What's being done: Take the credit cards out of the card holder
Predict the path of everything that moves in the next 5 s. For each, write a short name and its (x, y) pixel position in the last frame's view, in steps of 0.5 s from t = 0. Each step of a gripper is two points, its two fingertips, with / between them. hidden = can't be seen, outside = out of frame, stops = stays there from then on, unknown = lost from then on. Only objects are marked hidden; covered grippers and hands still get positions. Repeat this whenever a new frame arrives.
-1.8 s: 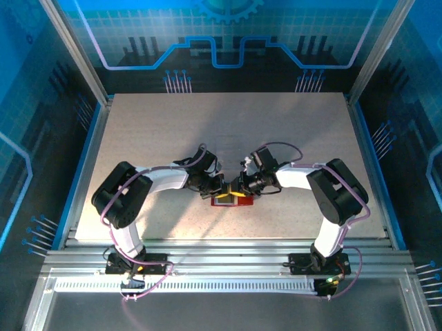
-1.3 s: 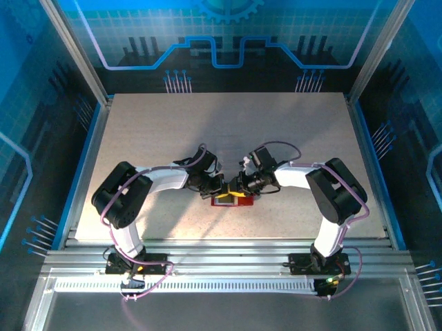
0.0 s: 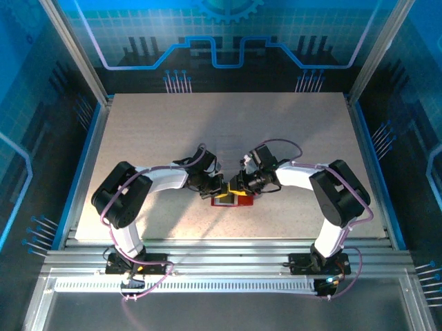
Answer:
robot's left gripper: (226, 195)/(226, 194) (226, 195)/(226, 194) (226, 195)/(226, 195) (226, 195)/(226, 195) (225, 195)/(226, 195) (224, 195)/(225, 195) (223, 195)/(223, 195) (221, 195)/(223, 194) (218, 195)/(220, 194) stops

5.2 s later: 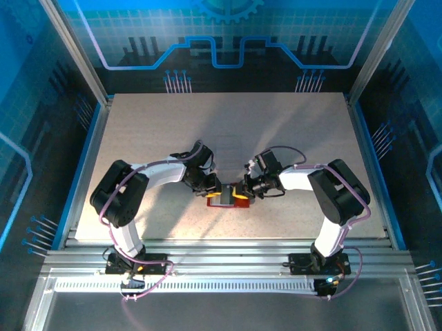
black credit card: (227, 194) (229, 194) (233, 192) (239, 190) (239, 178) (238, 166) (237, 155) (231, 154) (227, 156) (228, 156) (229, 158)
robot's left gripper: (216, 195)/(219, 193) (216, 195)/(219, 193) (216, 194)/(219, 193) (217, 194)/(220, 193) (220, 181)/(225, 180) (201, 166)/(206, 163) (186, 164)/(192, 161) (181, 166)/(187, 163) stops
robot's right gripper: (235, 195)/(235, 195) (237, 194)/(237, 194) (239, 192)/(239, 192) (244, 190)/(244, 190) (245, 174)/(245, 174) (242, 159)/(242, 159) (240, 151)/(240, 151) (232, 151)/(232, 151) (229, 153)/(229, 153) (230, 152)/(230, 152) (232, 155)/(232, 155)

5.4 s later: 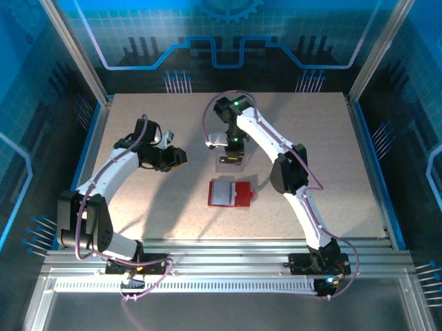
robot's left gripper: (181, 165)/(187, 162) (181, 165)/(187, 162) (181, 165)/(187, 162) (181, 165)/(187, 162) (195, 169)/(200, 166) (202, 173)/(206, 170) (201, 171)/(206, 168) (197, 170)/(202, 167) (197, 171)/(201, 168) (196, 173)/(201, 170) (203, 178)/(206, 176)
robot's right gripper: (232, 158)/(232, 158) (231, 164)/(231, 164) (229, 164)/(229, 158) (228, 156)/(228, 150) (229, 162)/(233, 158) (222, 182)/(226, 182) (216, 187)/(221, 188) (214, 196)/(220, 197) (212, 196)/(218, 197) (213, 198)/(220, 199) (216, 199)/(223, 199)

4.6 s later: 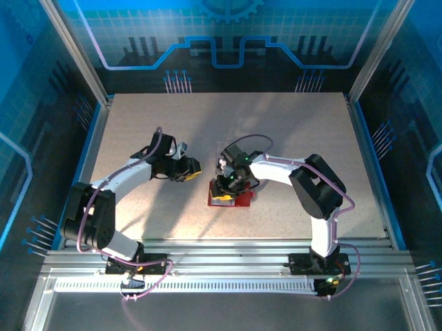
robot's left gripper: (196, 174)/(201, 171) (207, 179)/(209, 178) (215, 184)/(215, 184) (218, 189)/(218, 189) (218, 194)/(218, 194) stops
robot's right gripper: (214, 198)/(221, 199) (217, 199)/(224, 199) (222, 199)/(228, 199) (226, 199)/(231, 199) (228, 199)/(231, 200) (226, 195)/(231, 196) (229, 200)/(240, 193) (224, 191)/(226, 191) (221, 190)/(221, 190) (224, 191)/(224, 191) (230, 192)/(231, 192)

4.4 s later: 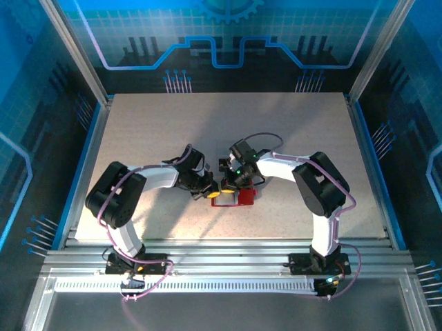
robot's right gripper: (223, 191)/(223, 191) (228, 192)/(228, 192) (233, 195)/(234, 195) (230, 195)/(232, 195) (234, 203)/(237, 196) (235, 216)/(234, 210) (229, 208)/(227, 202) (227, 206)/(225, 200) (228, 203)/(227, 198) (230, 201)/(229, 195) (233, 200)/(233, 193)

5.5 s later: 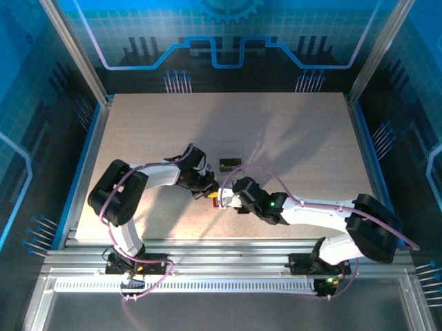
robot's left gripper: (219, 195)/(219, 195) (219, 195)/(219, 195) (223, 188)/(223, 188) (230, 185)/(230, 185) (231, 185)/(231, 185) (229, 183)/(229, 183) (223, 182)/(223, 182) (216, 189)/(216, 189) (218, 190)/(218, 190) (223, 193)/(223, 193) (224, 197)/(224, 197)
robot's right gripper: (237, 197)/(239, 185) (244, 185)/(252, 173) (255, 174)/(264, 173) (248, 183)/(256, 184) (251, 185)/(259, 186) (251, 188)/(258, 189) (253, 180)/(261, 180) (227, 184)/(232, 185) (234, 197)/(239, 198) (234, 196)/(238, 197) (230, 190)/(234, 192)

